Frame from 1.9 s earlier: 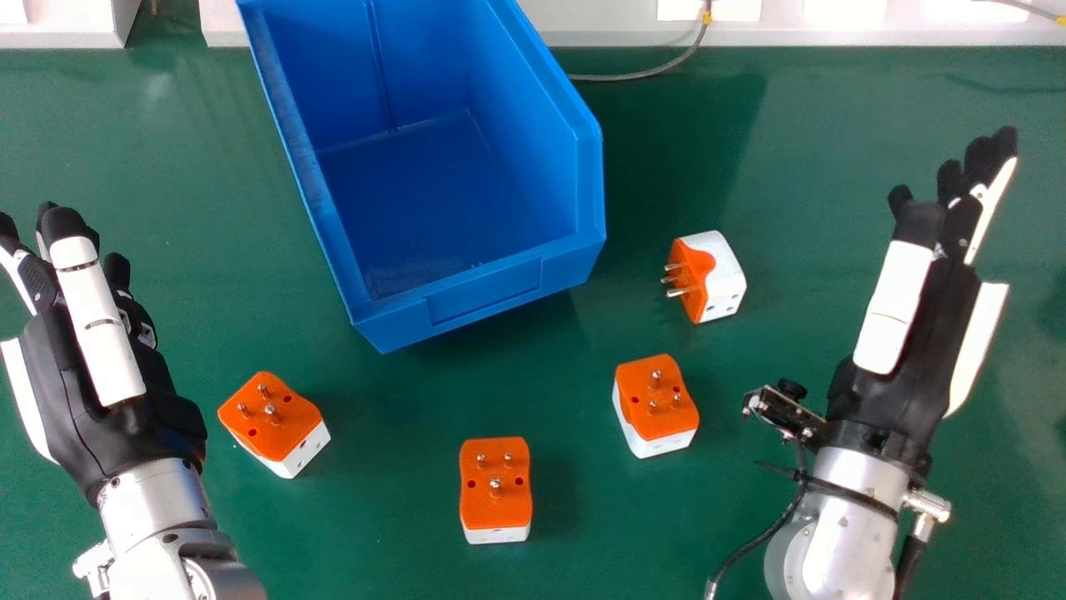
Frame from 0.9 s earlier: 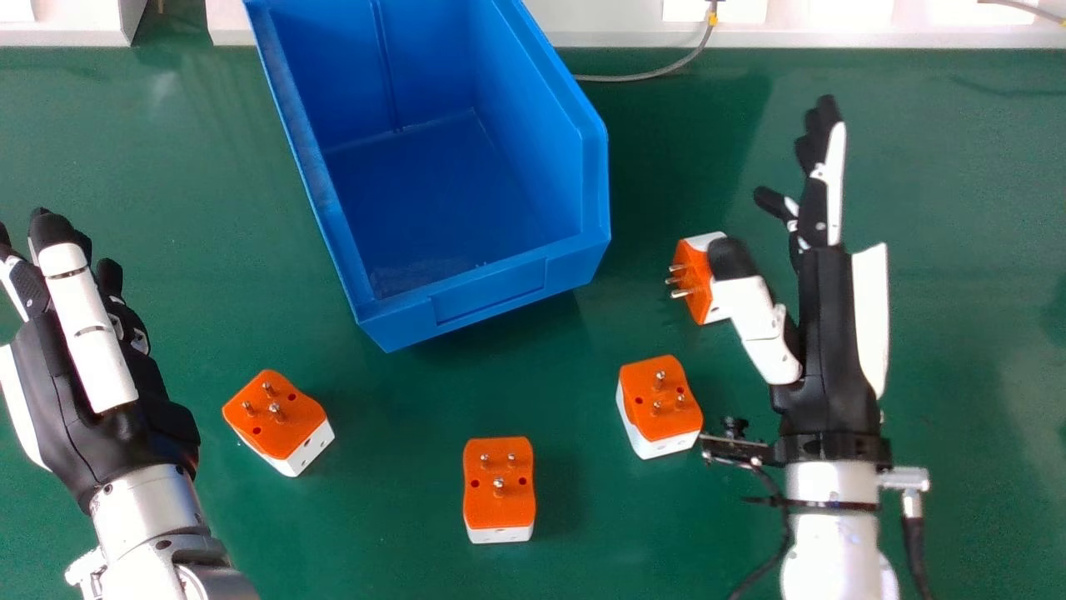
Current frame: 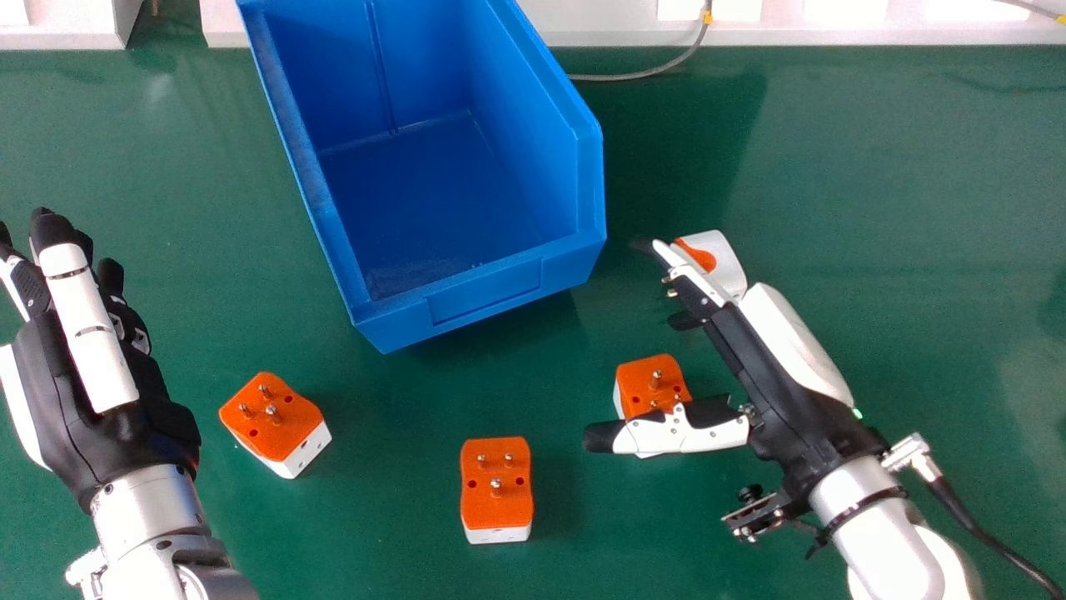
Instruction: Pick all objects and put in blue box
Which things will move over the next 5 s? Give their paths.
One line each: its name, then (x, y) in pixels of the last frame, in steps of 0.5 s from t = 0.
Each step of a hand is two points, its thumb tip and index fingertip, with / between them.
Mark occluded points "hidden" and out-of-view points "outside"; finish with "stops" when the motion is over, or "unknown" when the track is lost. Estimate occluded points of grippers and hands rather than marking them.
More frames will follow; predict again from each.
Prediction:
orange and white plug adapter: (656, 405) (656, 405) (635, 389) (615, 373) (604, 365) (598, 364) (582, 375) (566, 412) (563, 401) (565, 308) (551, 232)
right robot hand: (588, 438)/(633, 245) (598, 442)/(635, 265) (605, 456)/(628, 282) (612, 471)/(621, 300) (609, 470)/(613, 306) (592, 461)/(597, 306) (548, 466)/(554, 320) (526, 463)/(535, 366) (515, 443)/(528, 362) (500, 358)/(521, 262) (484, 288)/(500, 182)

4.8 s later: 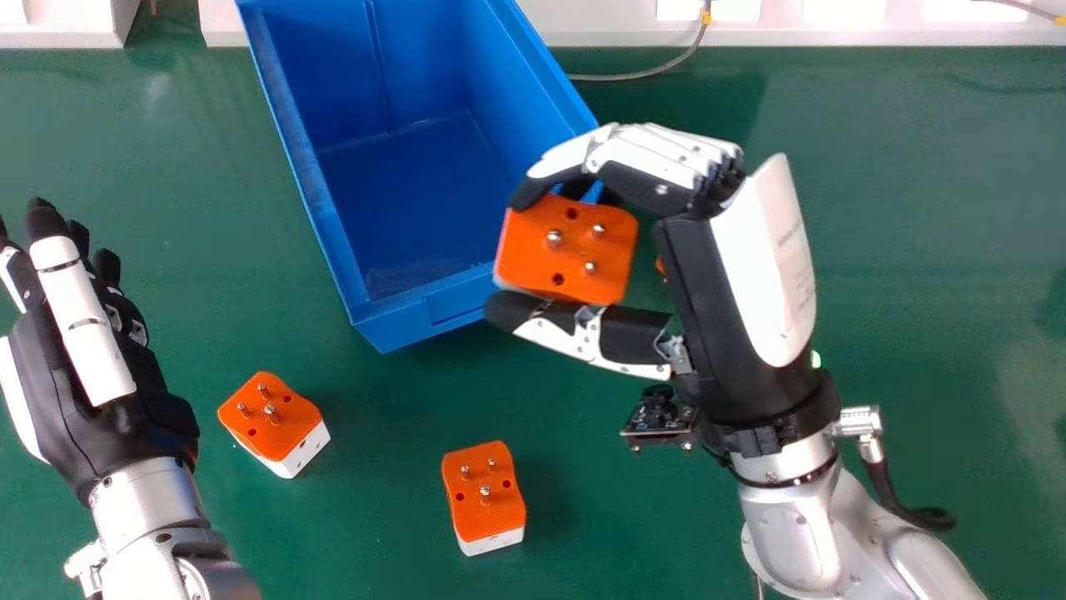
orange and white plug adapter: (566, 252) (528, 203) (489, 154) (448, 117) (395, 128) (385, 130) stops
left robot hand: (43, 212)/(0, 220) (43, 199)/(0, 204) (43, 185)/(0, 188) (45, 175)/(0, 175) (53, 175)/(1, 174) (55, 183)/(1, 184) (55, 193)/(0, 197) (58, 193)/(2, 195) (54, 192)/(1, 194) (50, 192)/(0, 193) (47, 188)/(0, 192)
right robot hand: (491, 307)/(516, 202) (473, 259)/(476, 153) (454, 211)/(435, 104) (431, 178)/(397, 56) (385, 203)/(364, 9) (495, 171)/(554, 0) (643, 125)/(799, 0) (625, 285)/(685, 83) (641, 309)/(658, 142) (658, 333)/(631, 200) (684, 344)/(661, 235)

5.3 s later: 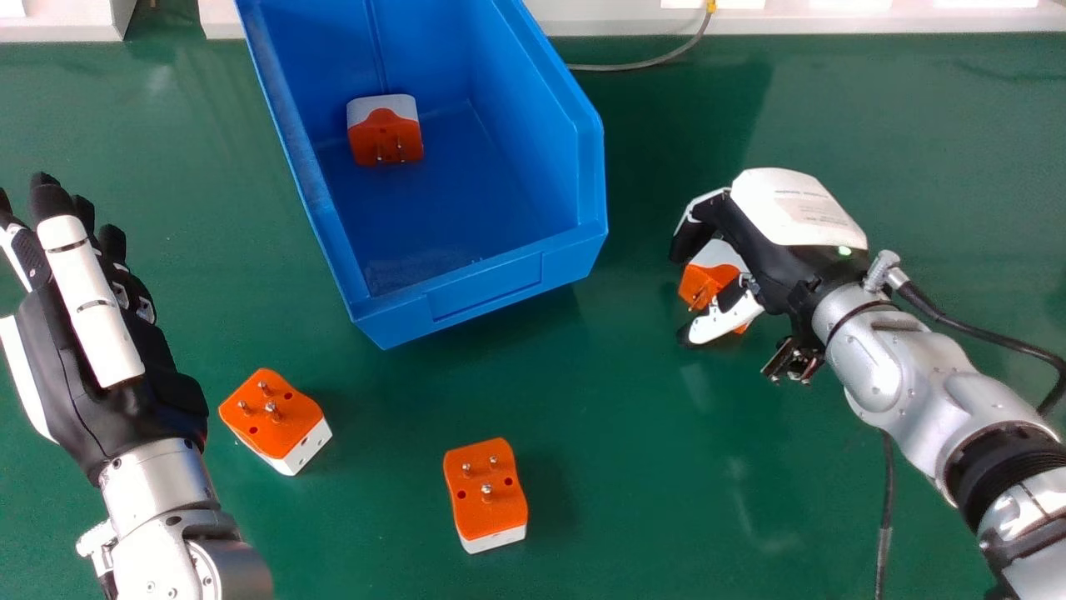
orange and white plug adapter: (721, 283) (693, 265) (689, 180) (743, 45) (575, 40) (494, 138) (497, 154) (464, 133) (449, 132) stops
left robot hand: (47, 188)/(0, 192) (47, 188)/(0, 192) (52, 192)/(0, 196) (52, 192)/(0, 197) (50, 186)/(0, 190) (44, 182)/(0, 187) (47, 179)/(0, 185) (48, 185)/(0, 191) (53, 198)/(0, 203) (57, 207)/(0, 215) (58, 211)/(0, 222)
right robot hand: (683, 337)/(676, 253) (643, 293)/(643, 215) (640, 221)/(638, 125) (662, 101)/(718, 0) (505, 101)/(533, 20) (455, 201)/(437, 105) (465, 218)/(445, 117) (451, 206)/(431, 33) (482, 329)/(558, 47) (505, 453)/(599, 150) (502, 520)/(521, 269)

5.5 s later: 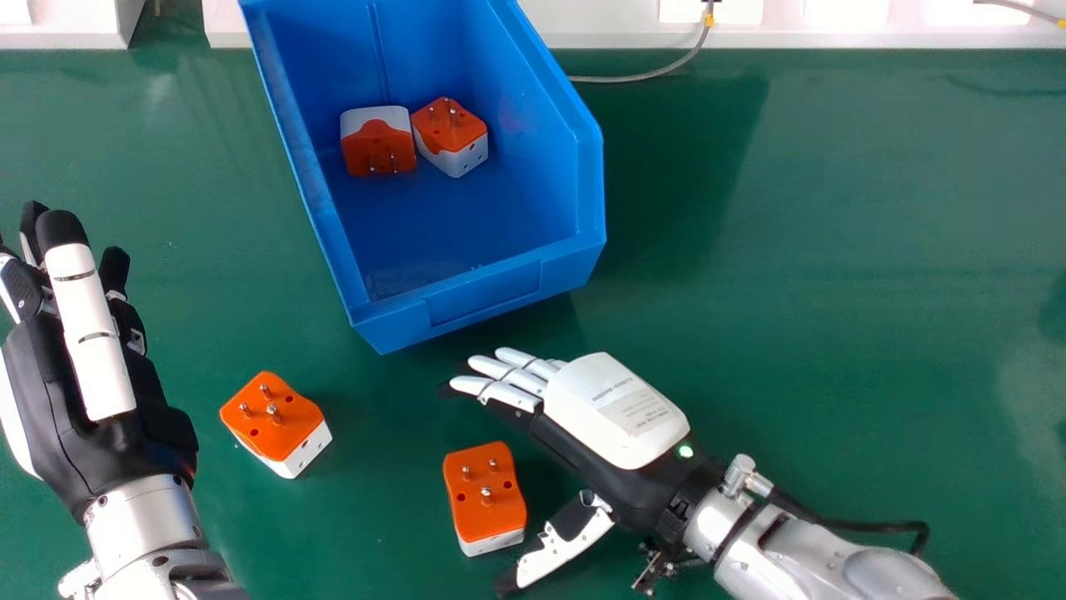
orange and white plug adapter: (485, 497) (481, 490) (476, 480) (480, 489) (481, 415) (473, 196) (442, 69) (442, 148) (424, 165) (420, 178) (426, 189)
left robot hand: (58, 215)/(0, 230) (63, 207)/(0, 218) (62, 202)/(0, 213) (58, 200)/(0, 214) (57, 198)/(0, 212) (64, 193)/(0, 199) (61, 186)/(0, 196) (56, 184)/(0, 209) (54, 185)/(0, 210) (51, 190)/(0, 215) (46, 197)/(0, 222)
right robot hand: (500, 587)/(443, 388) (498, 559)/(446, 407) (494, 535)/(458, 427) (499, 546)/(460, 436) (497, 480)/(459, 352) (483, 274)/(454, 117) (457, 141)/(422, 16) (475, 199)/(421, 67) (475, 196)/(400, 19) (438, 305)/(376, 69) (378, 490)/(349, 184)

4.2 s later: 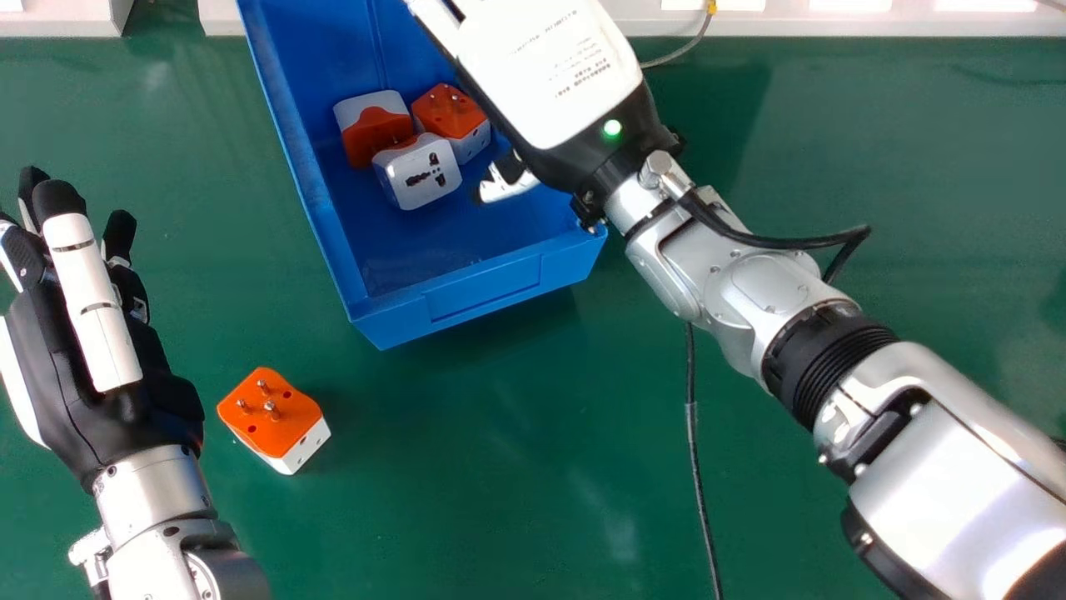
orange and white plug adapter: (416, 172) (422, 182) (428, 193) (430, 195) (427, 192) (415, 185) (411, 183) stops
orange and white plug adapter: (275, 423) (275, 423) (275, 423) (275, 423) (275, 423) (275, 423) (275, 423) (275, 425) (275, 428) (278, 432) (279, 448)
blue plastic bin: (426, 158) (426, 158) (426, 158) (426, 158) (423, 156) (409, 150) (405, 148) stops
right robot hand: (475, 195)/(391, 0) (414, 379)/(365, 115) (354, 563)/(338, 230) (344, 593)/(296, 291) (335, 574)/(249, 317) (294, 550)/(205, 303) (327, 547)/(218, 360) (361, 530)/(237, 394) (370, 507)/(238, 395) (353, 507)/(223, 362) (345, 510)/(232, 371)

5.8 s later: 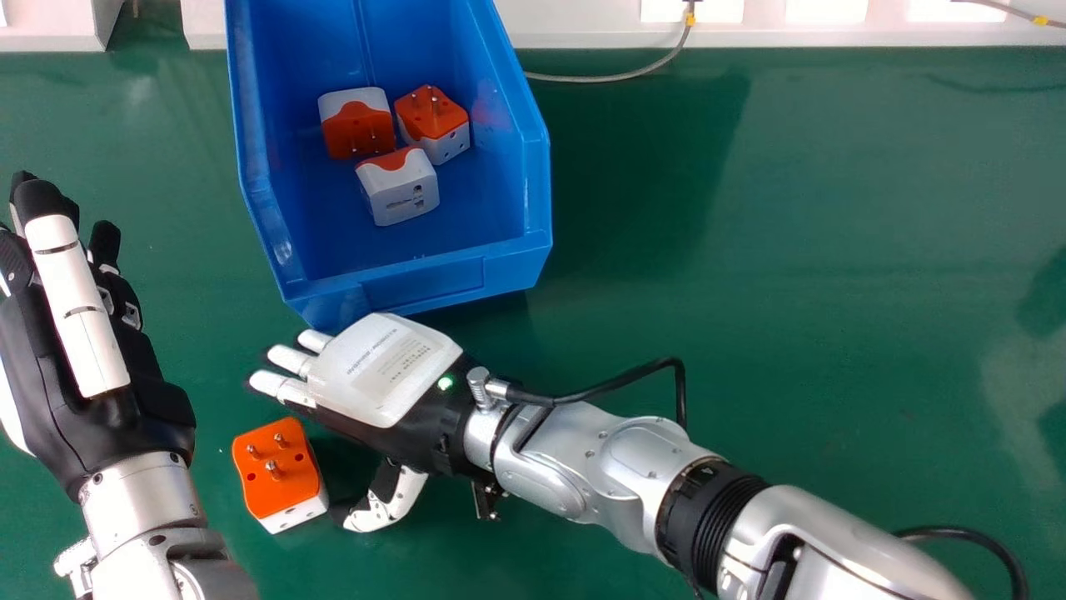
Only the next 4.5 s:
orange and white plug adapter: (280, 475) (265, 520) (261, 550) (258, 580) (256, 581) (253, 581) (251, 582) (248, 584) stops
left robot hand: (37, 185)/(0, 217) (32, 185)/(0, 217) (32, 185)/(0, 217) (32, 185)/(0, 217) (20, 194)/(0, 226) (9, 203)/(0, 235) (0, 210)/(0, 241) stops
right robot hand: (333, 515)/(247, 385) (330, 598)/(238, 457) (337, 598)/(217, 462) (345, 598)/(195, 467) (342, 598)/(199, 478) (340, 598)/(203, 489) (330, 598)/(205, 498) (289, 595)/(199, 494) (248, 590)/(192, 490) (215, 587)/(187, 487)

